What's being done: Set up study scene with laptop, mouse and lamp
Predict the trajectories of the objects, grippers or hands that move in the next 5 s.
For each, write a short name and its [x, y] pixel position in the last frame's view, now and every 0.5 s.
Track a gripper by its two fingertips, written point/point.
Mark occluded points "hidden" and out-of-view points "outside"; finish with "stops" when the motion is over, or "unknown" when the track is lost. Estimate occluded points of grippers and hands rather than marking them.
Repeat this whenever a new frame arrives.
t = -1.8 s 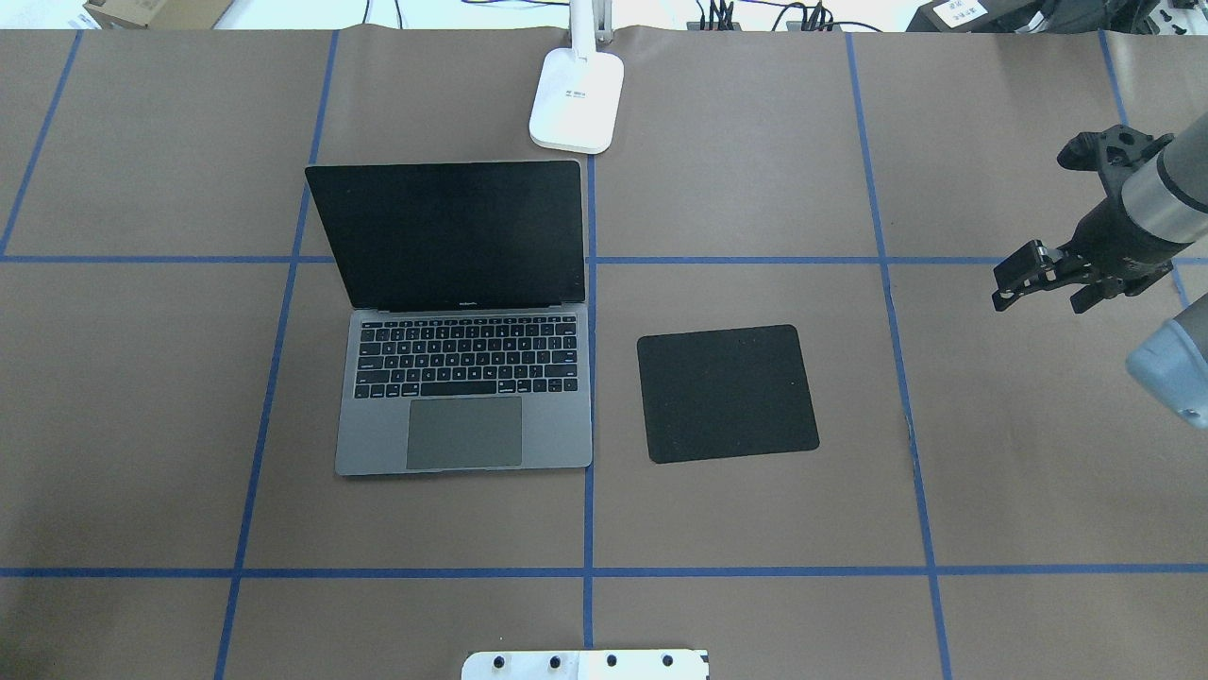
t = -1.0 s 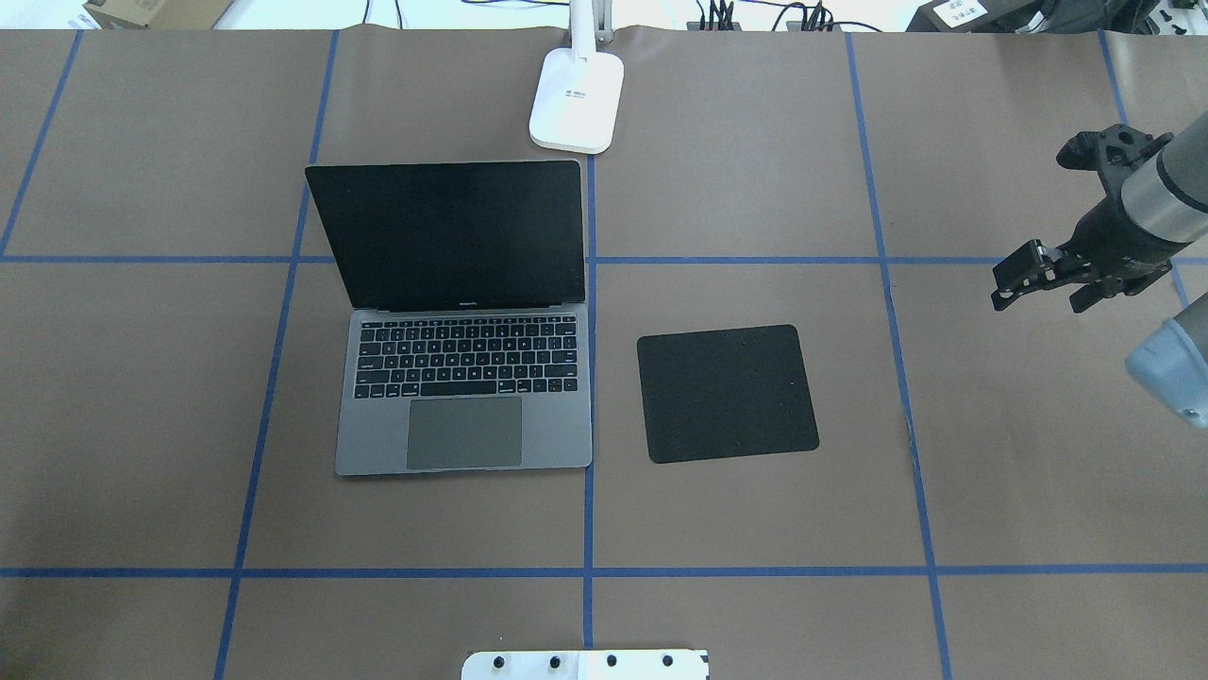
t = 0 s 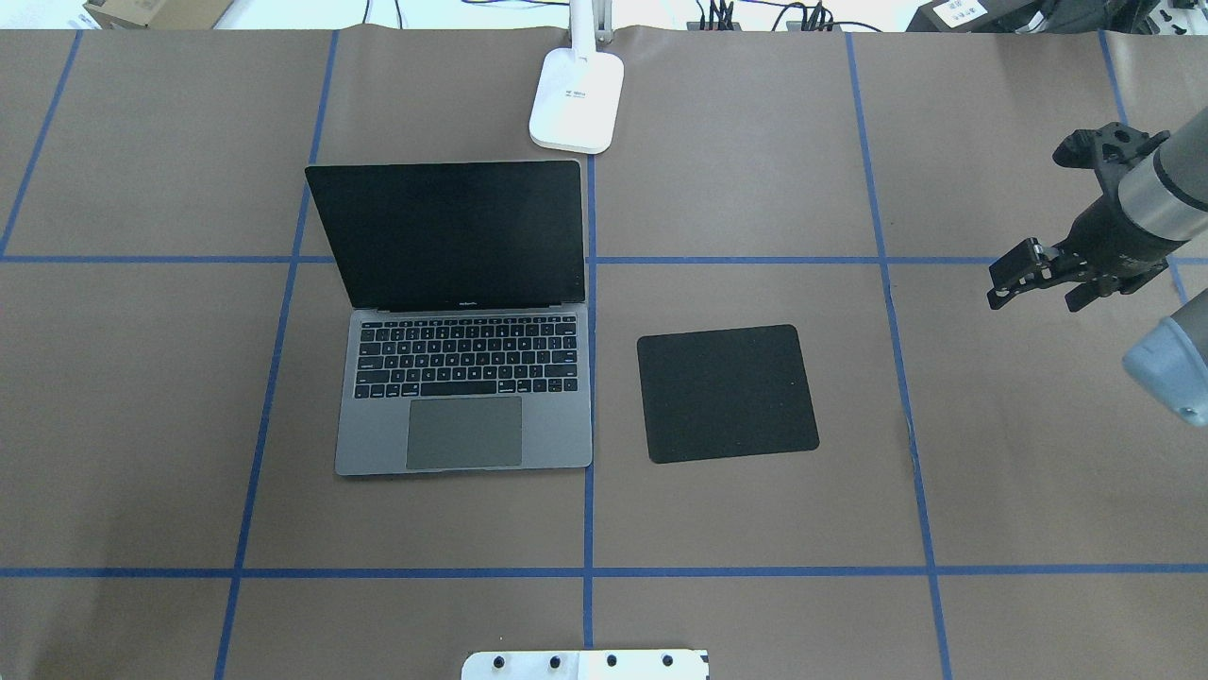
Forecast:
white computer mouse: hidden [140, 635] [300, 516] [480, 421] [610, 396] [706, 383] stops
robot's left gripper: outside [101, 649]/[146, 641] [287, 515]/[333, 500] [466, 422]/[513, 405] [611, 376]/[657, 362] [681, 381]/[727, 372] [686, 378]/[731, 375] [686, 390]/[730, 389] [683, 394]/[733, 389] [678, 391]/[747, 384] [664, 354]/[736, 344]
robot's right gripper: [994, 303]/[1067, 305] [990, 302]/[1063, 303] [988, 304]/[1061, 306] [985, 300]/[1057, 302] [1001, 294]/[1074, 297] [1005, 291]/[1078, 295] [1004, 289]/[1077, 293] [1003, 290]/[1076, 294] [1003, 290]/[1076, 294] [1002, 289]/[1075, 293] [1012, 282]/[1085, 285]

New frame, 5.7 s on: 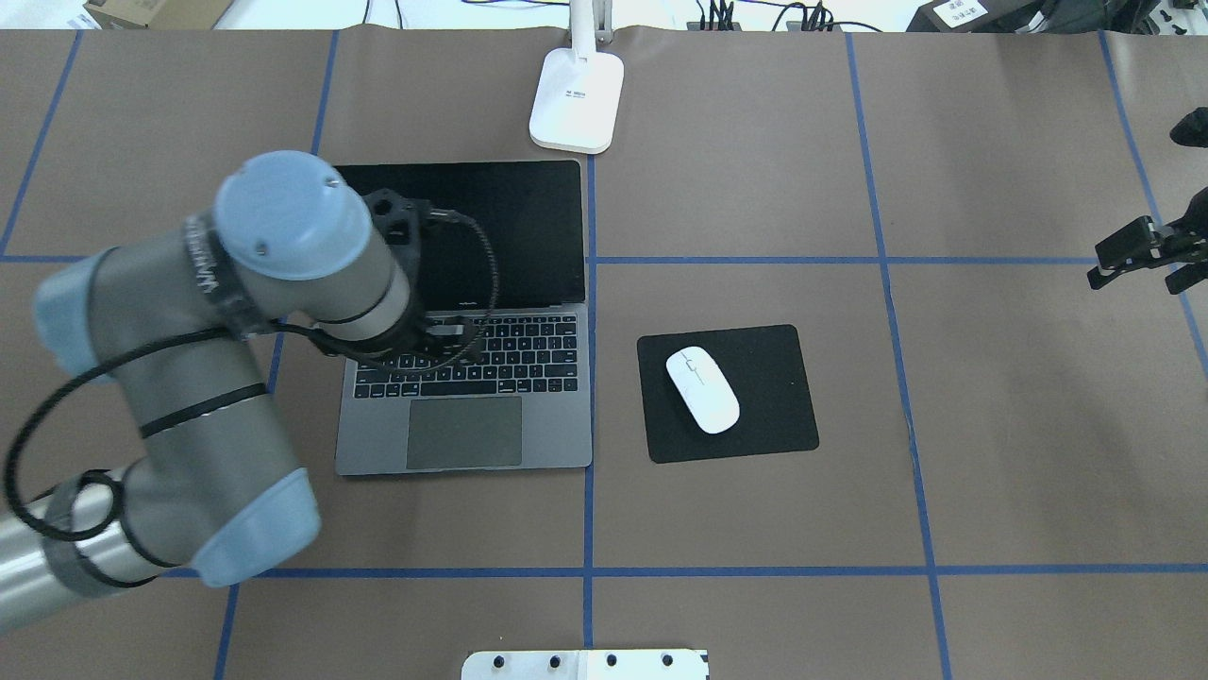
robot's left gripper: [391, 352]/[469, 356] [161, 324]/[242, 338] outside outside outside outside stops
robot's right gripper: [1094, 283]/[1168, 287] outside outside outside outside outside outside outside outside stops

